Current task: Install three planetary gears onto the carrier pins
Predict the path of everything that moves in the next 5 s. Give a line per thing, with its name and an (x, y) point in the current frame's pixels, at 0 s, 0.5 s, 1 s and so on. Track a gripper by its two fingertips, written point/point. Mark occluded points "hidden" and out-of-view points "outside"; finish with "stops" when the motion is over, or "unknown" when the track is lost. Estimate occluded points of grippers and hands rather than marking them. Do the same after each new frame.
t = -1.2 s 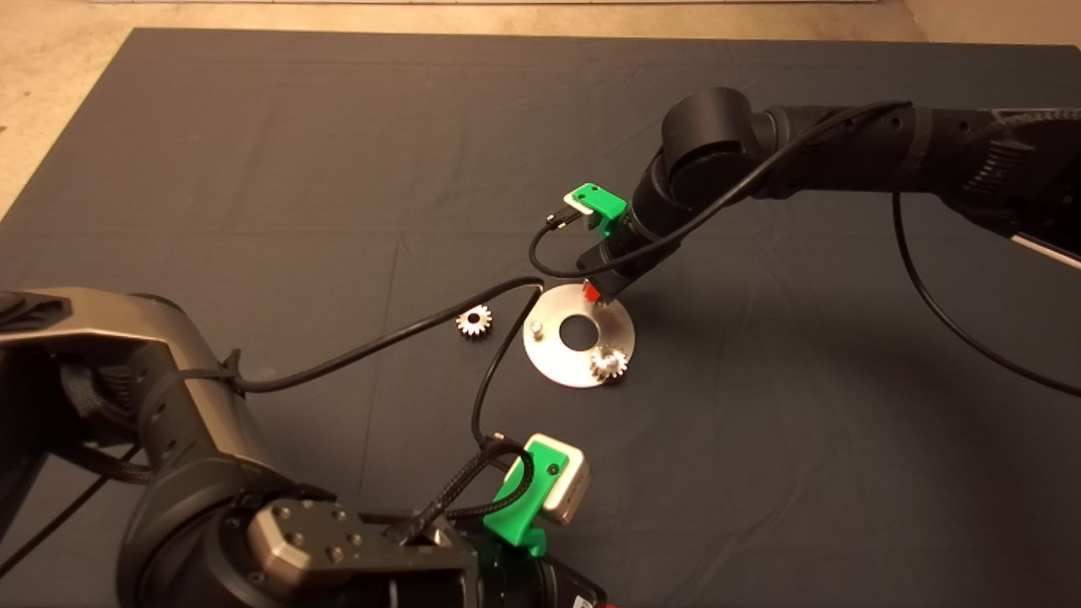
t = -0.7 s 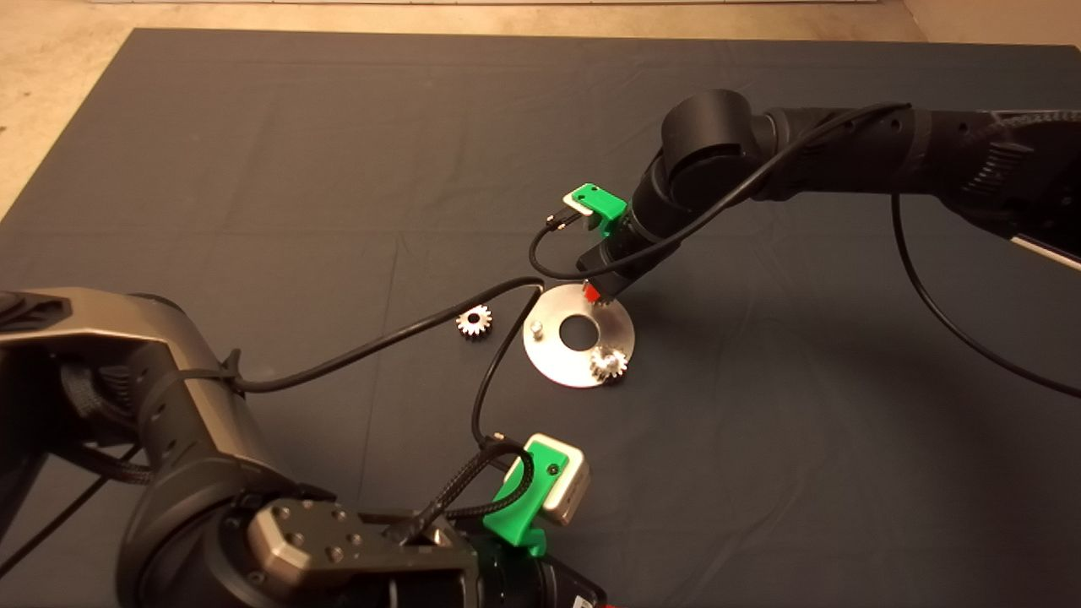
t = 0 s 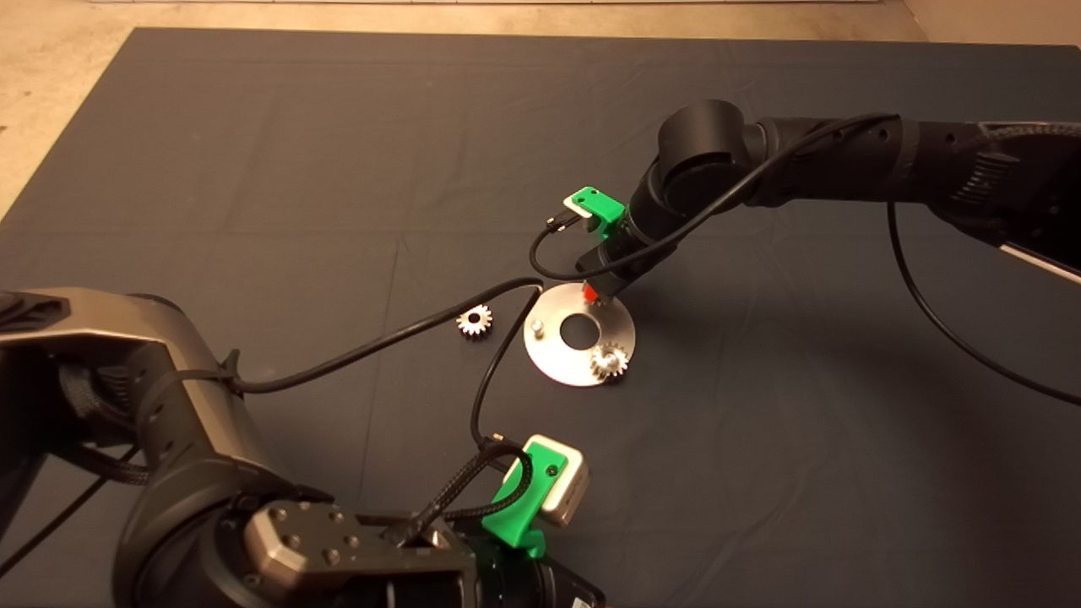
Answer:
robot's left gripper: (529, 557)/outside (529, 557)/outside (529, 557)/outside (529, 557)/outside (529, 551)/outside (529, 549)/outside (525, 547)/(626, 606) (513, 539)/(612, 595) (507, 538)/(604, 595) (499, 506)/(589, 555) (478, 456)/(551, 508)
robot's right gripper: (592, 293)/(610, 280) (592, 293)/(610, 280) (591, 293)/(610, 280) (591, 292)/(613, 278) (590, 296)/(618, 276) (588, 298)/(625, 273) (583, 315)/(628, 286) (634, 288)/(686, 253) (762, 413)/(808, 358) (897, 578)/(932, 494) outside/(920, 577)

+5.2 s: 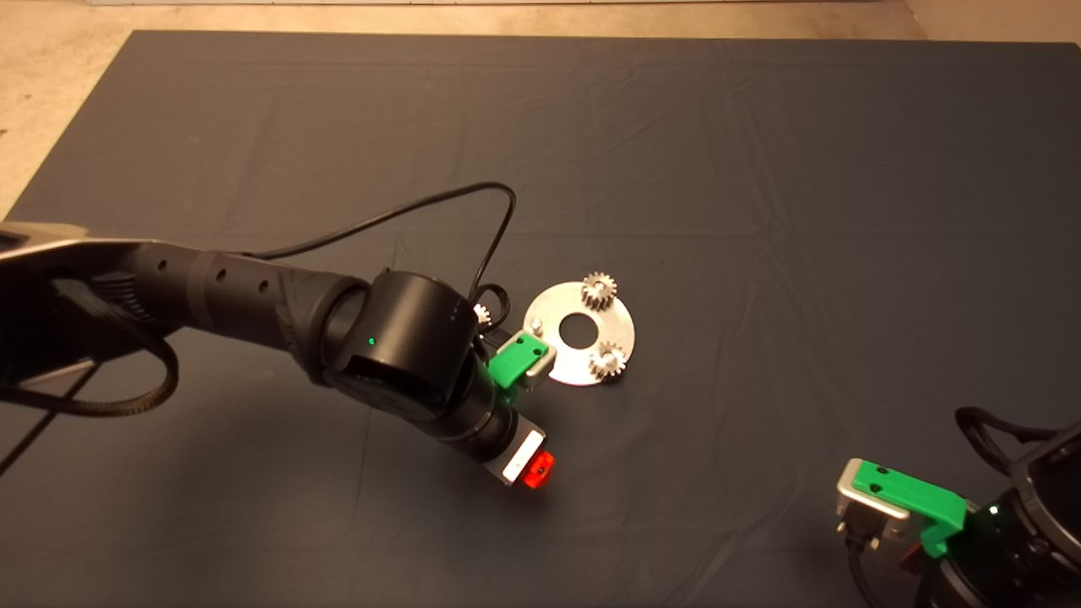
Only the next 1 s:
robot's left gripper: (470, 428)/(540, 477) (473, 401)/(544, 453) (514, 385)/(579, 446)
robot's right gripper: outside/(913, 581) outside/(906, 602) outside

